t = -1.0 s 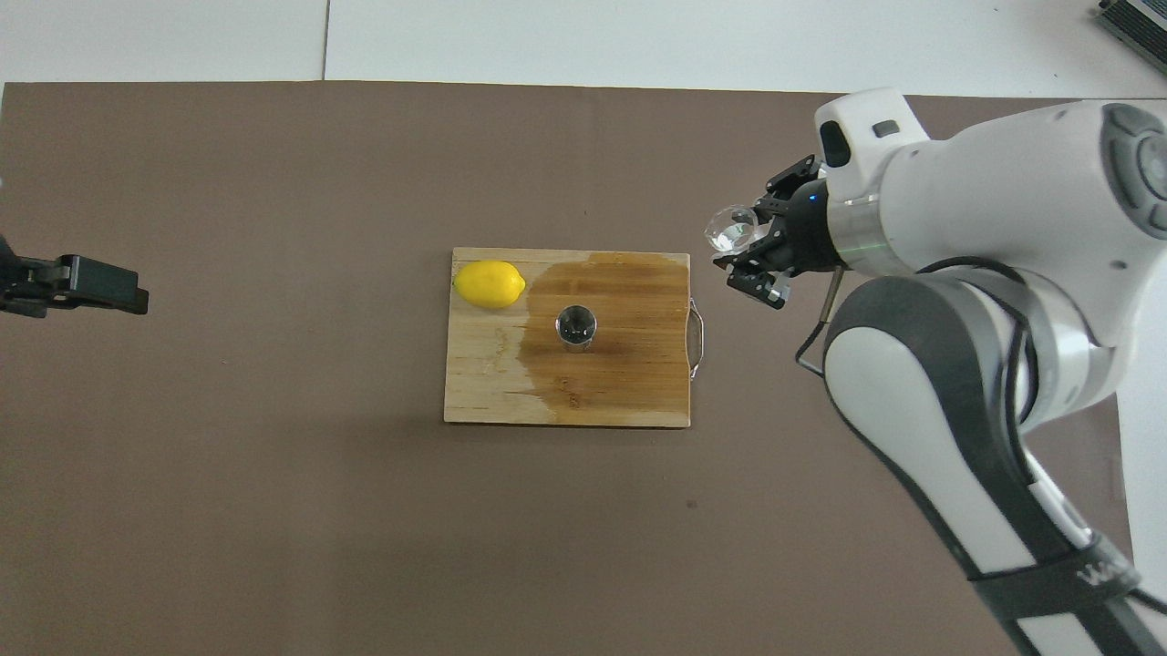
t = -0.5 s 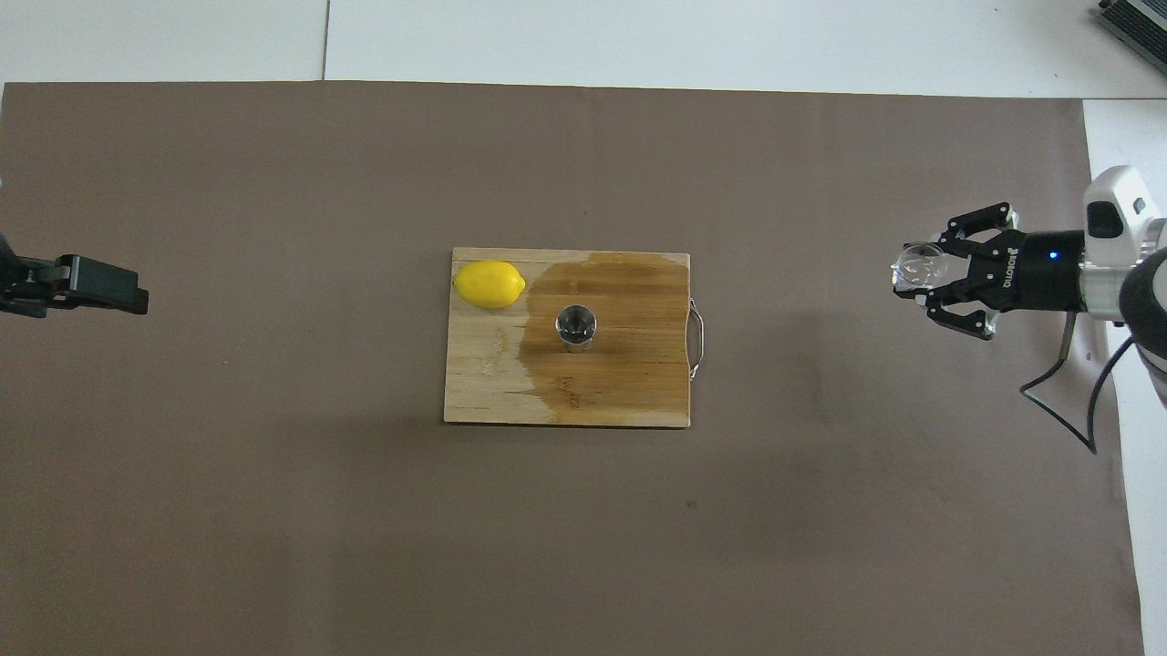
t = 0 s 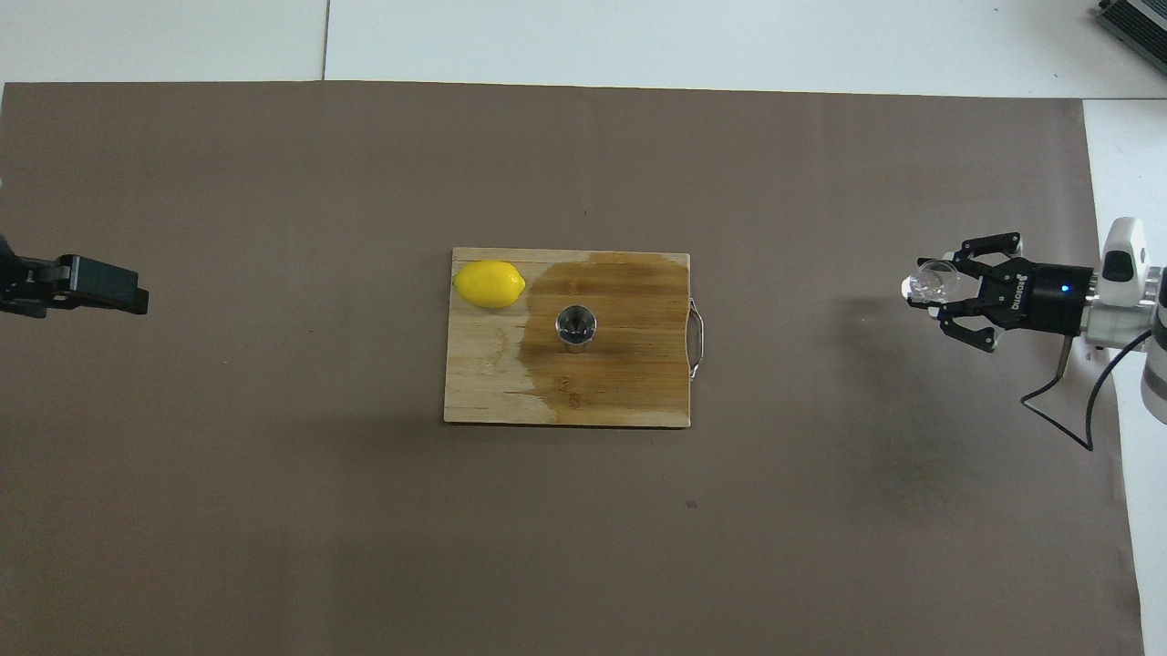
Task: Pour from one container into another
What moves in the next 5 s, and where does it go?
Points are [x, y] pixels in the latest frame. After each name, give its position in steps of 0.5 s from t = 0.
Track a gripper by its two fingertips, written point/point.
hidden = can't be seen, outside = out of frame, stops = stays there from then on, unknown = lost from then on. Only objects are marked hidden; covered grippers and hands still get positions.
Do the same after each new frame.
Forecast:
small clear glass: [928, 284] [915, 309] [926, 321] [929, 321] [922, 321] [916, 319] [907, 318] stops
robot's right gripper: [922, 263]/[912, 297] [902, 292]/[896, 324] [915, 301]/[909, 333] [919, 298]/[912, 330] [914, 300]/[908, 332] [905, 298]/[899, 330] [895, 294]/[888, 332] [899, 287]/[891, 340] [902, 273]/[894, 339] [968, 220]/[957, 290] [1015, 202]/[973, 256]

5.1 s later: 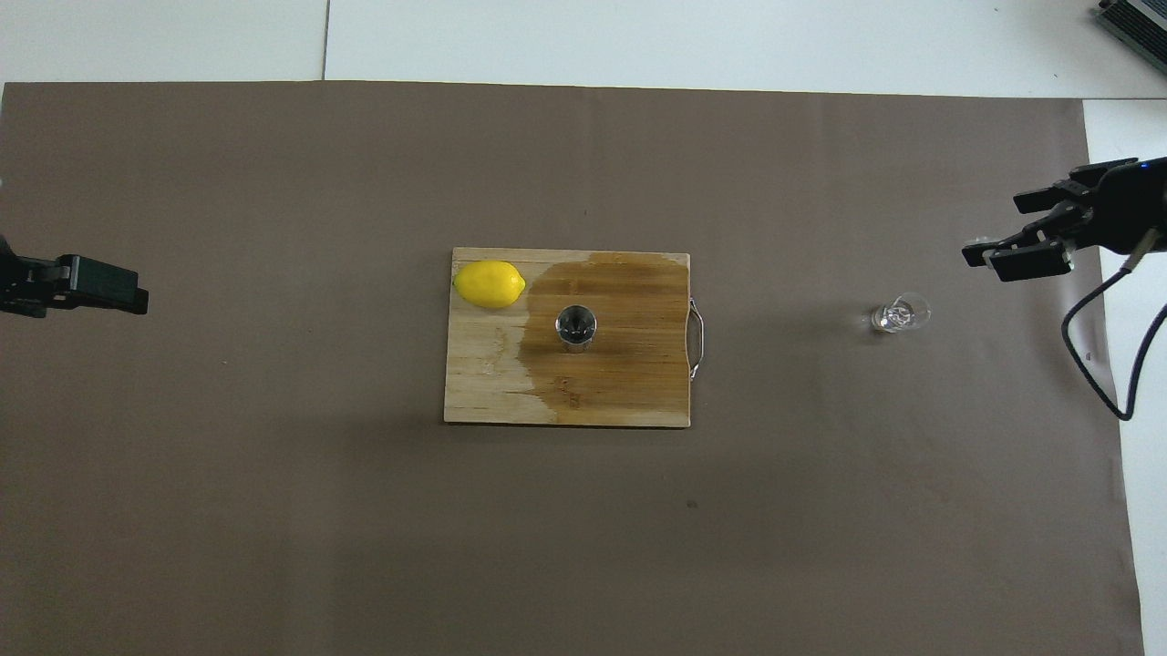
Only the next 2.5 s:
robot's right gripper: [1022, 204]/[972, 253] [1073, 222]/[989, 244] [1140, 294]/[1046, 276] outside/[1101, 315] outside/[1113, 335] outside/[1077, 330]

